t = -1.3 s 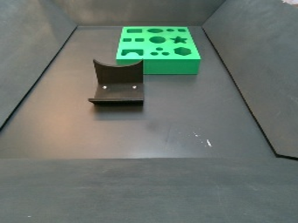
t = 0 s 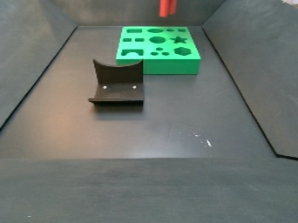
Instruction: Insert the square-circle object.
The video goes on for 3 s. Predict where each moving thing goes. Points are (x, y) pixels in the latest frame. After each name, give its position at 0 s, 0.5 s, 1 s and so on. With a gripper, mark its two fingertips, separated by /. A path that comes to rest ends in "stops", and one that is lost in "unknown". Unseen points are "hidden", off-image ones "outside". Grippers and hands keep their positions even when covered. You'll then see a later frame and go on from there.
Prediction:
red square-circle peg: (168, 4) (176, 7) (176, 9) (177, 11) stops
robot gripper: outside (183, 1)/(175, 0) (183, 7)/(177, 5) (184, 11)/(178, 8) (185, 13)/(180, 10) stops

